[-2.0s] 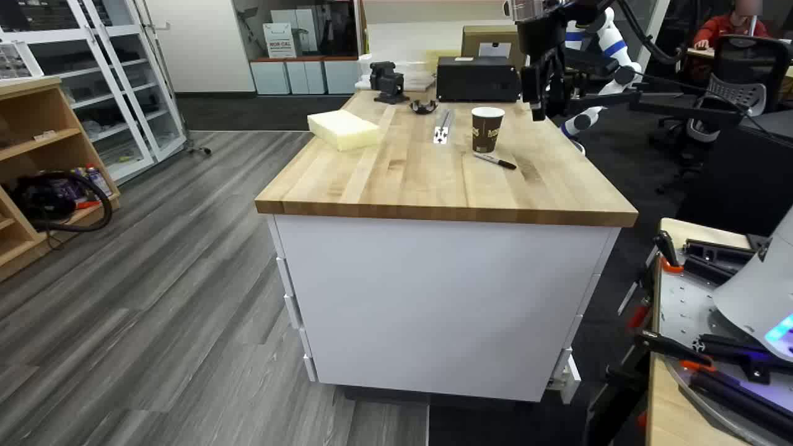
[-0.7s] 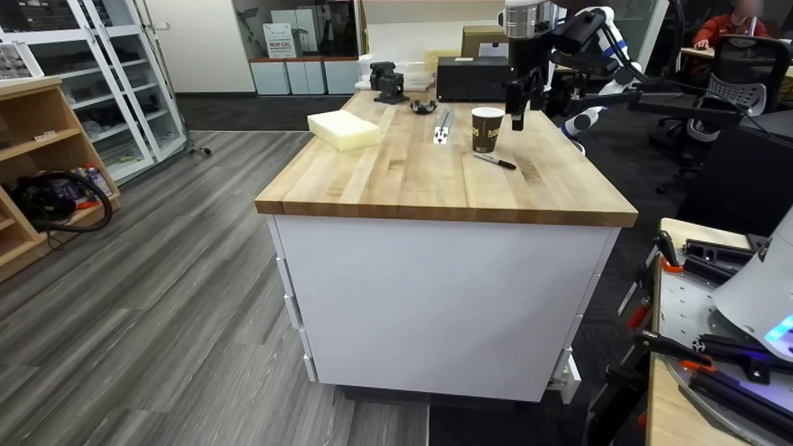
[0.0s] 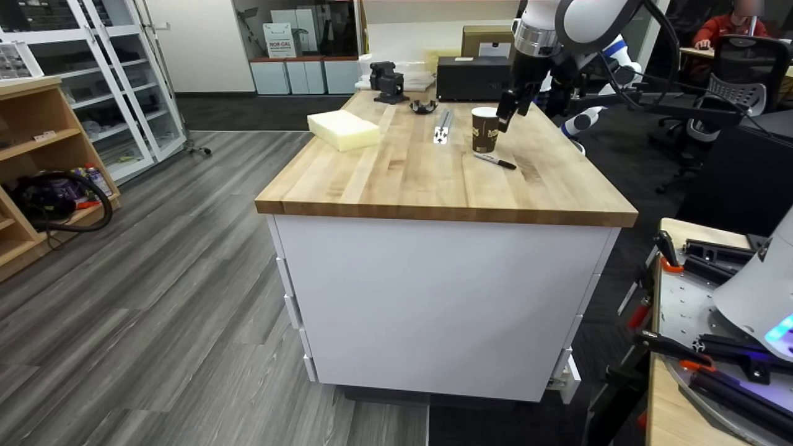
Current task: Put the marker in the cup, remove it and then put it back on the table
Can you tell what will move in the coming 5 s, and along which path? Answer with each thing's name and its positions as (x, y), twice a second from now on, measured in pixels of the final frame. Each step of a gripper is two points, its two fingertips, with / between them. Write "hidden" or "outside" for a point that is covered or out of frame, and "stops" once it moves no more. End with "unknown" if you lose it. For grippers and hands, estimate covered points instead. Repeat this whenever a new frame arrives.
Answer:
black and grey marker: (494, 160) (494, 160) (494, 160) (494, 160) (497, 159) (503, 159) (512, 151) (522, 135) (524, 126) (523, 119) (522, 115)
gripper: (520, 114)/(502, 130) (510, 137)/(491, 145) (513, 152)/(495, 161) (517, 158)/(505, 166) (513, 161)/(510, 163) (518, 161)/(516, 163) (528, 153)/(526, 155) (541, 134)/(538, 136) (543, 125)/(540, 128) (541, 120)/(538, 122) (538, 116)/(536, 118)

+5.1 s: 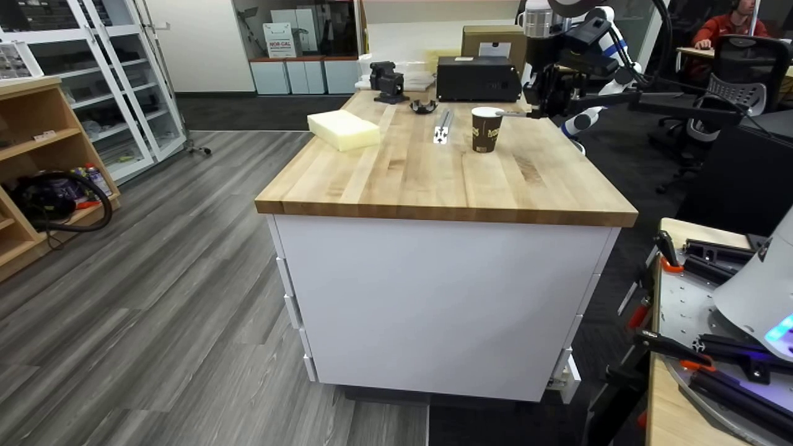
black and grey marker: (522, 114) (517, 107) (512, 102) (507, 104) (505, 105) (504, 104) (504, 105) (504, 106) (502, 108) (492, 116) (484, 123)
gripper: (538, 115)/(536, 117) (534, 107)/(531, 109) (528, 101)/(526, 103) (524, 105)/(522, 107) (524, 103)/(521, 105) (524, 101)/(522, 103) (522, 101)/(520, 103) (522, 102)/(520, 104) (522, 102)/(519, 104) (523, 97)/(514, 104) (508, 85)/(493, 97)

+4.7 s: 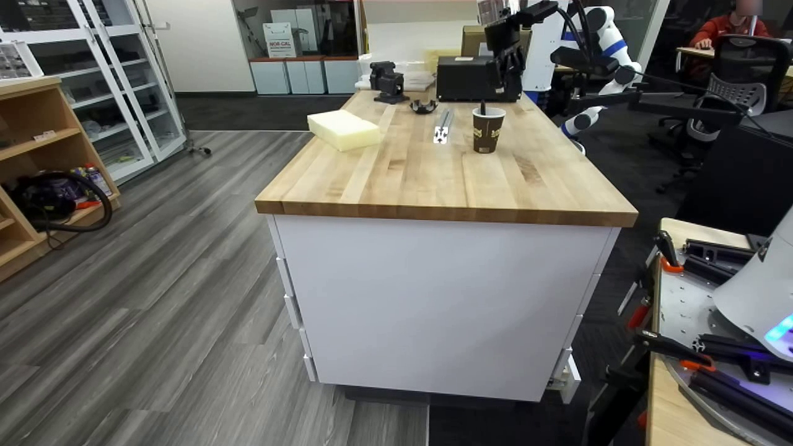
gripper: (517, 92)/(505, 102) (503, 84)/(488, 96) (503, 85)/(488, 98) (499, 85)/(484, 99) (492, 92)/(476, 106) (495, 91)/(479, 106) (498, 86)/(482, 99) (502, 91)/(489, 100) stops

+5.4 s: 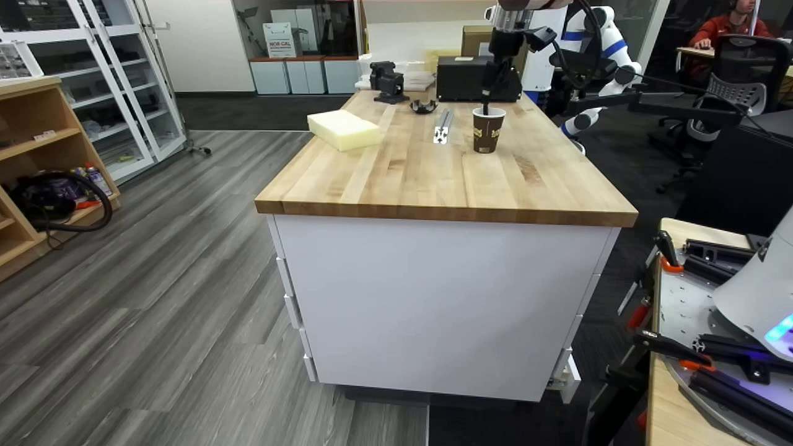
black and grey marker: (484, 124) (487, 122) (490, 120) (492, 118) (494, 118) (495, 118) (498, 116) (502, 113) (505, 110) (507, 105) (509, 101)
brown paper cup: (487, 130) (490, 129) (494, 128) (497, 126) (498, 127) (499, 127) (502, 128) (507, 129) stops
gripper: (496, 94)/(485, 103) (490, 102)/(483, 108) (484, 105)/(483, 107) (484, 105)/(482, 106) (484, 104)/(483, 105) (485, 103)/(484, 104) (488, 100)/(487, 102) (491, 96)/(489, 98) (491, 93)/(490, 95) (493, 89)/(492, 92) (492, 83)/(491, 86)

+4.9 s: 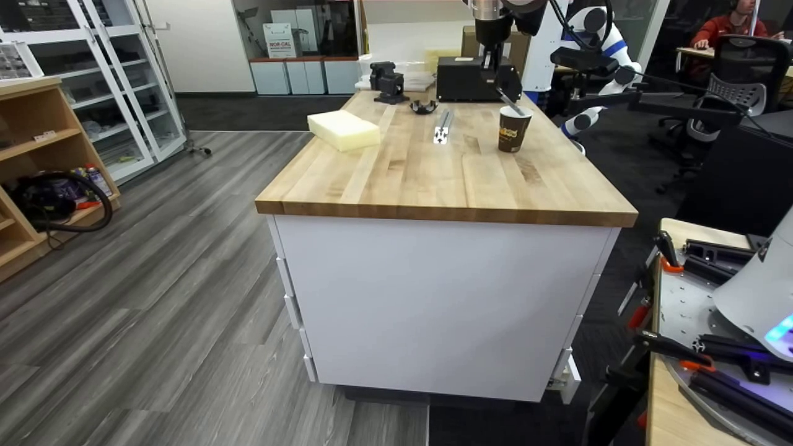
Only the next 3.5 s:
black and grey marker: (509, 103) (506, 93) (483, 97) (471, 112) (458, 128) (433, 155) (418, 171) (418, 171)
gripper: (492, 84)/(491, 87) (490, 76)/(489, 79) (471, 78)/(470, 81) (460, 97)/(459, 99) (449, 103)/(448, 105) (446, 105)/(444, 109) (451, 102)/(449, 113) (453, 100)/(450, 113)

